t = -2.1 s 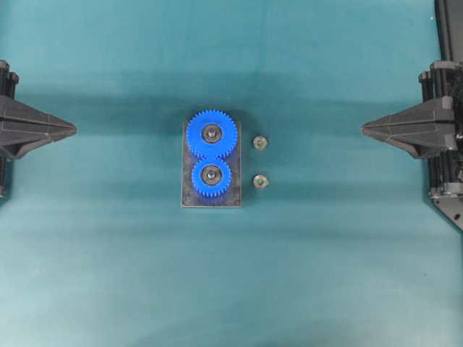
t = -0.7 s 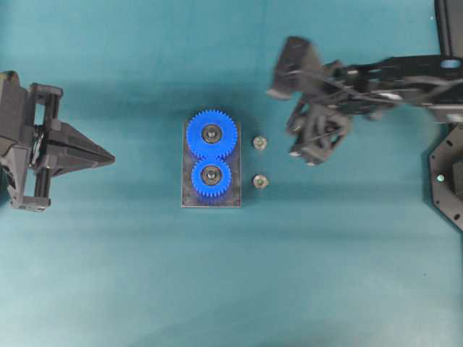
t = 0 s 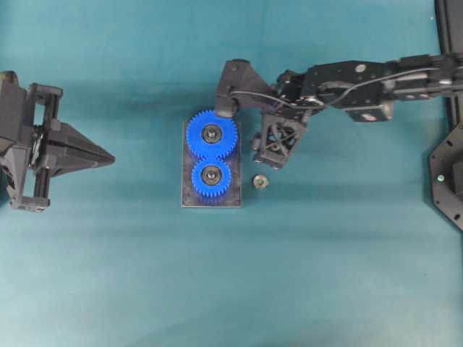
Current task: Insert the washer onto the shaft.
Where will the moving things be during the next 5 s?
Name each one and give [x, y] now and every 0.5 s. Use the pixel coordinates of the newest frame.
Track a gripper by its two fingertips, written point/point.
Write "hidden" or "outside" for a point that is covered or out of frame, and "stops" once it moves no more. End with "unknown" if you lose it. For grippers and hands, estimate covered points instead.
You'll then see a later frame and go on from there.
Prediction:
right gripper: [268, 132]/[262, 151] [263, 135]/[258, 150] [262, 137]/[258, 148] [252, 122]/[249, 133] [221, 124]/[218, 136] [213, 127]/[211, 139] [213, 127]/[211, 139] [213, 126]/[210, 140] [228, 140]/[226, 156] [245, 155]/[242, 173] [261, 171]/[259, 190]

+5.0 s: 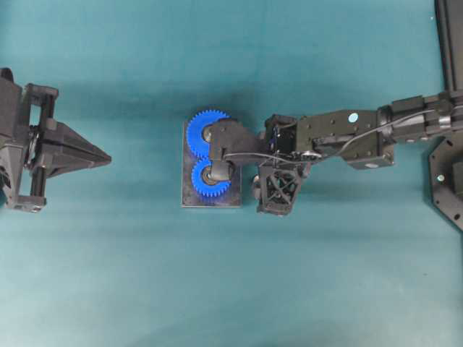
small metal washer: [260, 181] [260, 181] [260, 181] hidden hidden hidden hidden hidden [211, 175] stops
right gripper: [262, 171]/[260, 191] [261, 174]/[260, 189] [263, 176]/[262, 187] [265, 173]/[264, 184] [237, 166]/[237, 178] [218, 168]/[218, 180] [212, 169]/[212, 181] [211, 169]/[211, 181] [218, 165]/[218, 181] [264, 147]/[265, 164] [278, 145]/[279, 156]

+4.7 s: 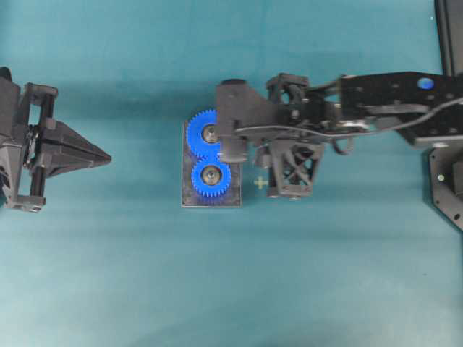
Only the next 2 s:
left gripper: [111, 158]/[111, 160] [105, 156]/[105, 159] [101, 155]/[101, 158] [96, 156]/[96, 160] [84, 154]/[84, 158]
right gripper: [281, 143]/[282, 158] [276, 146]/[277, 154] [278, 150]/[278, 153] [287, 152]/[287, 155] [287, 153]/[287, 156]

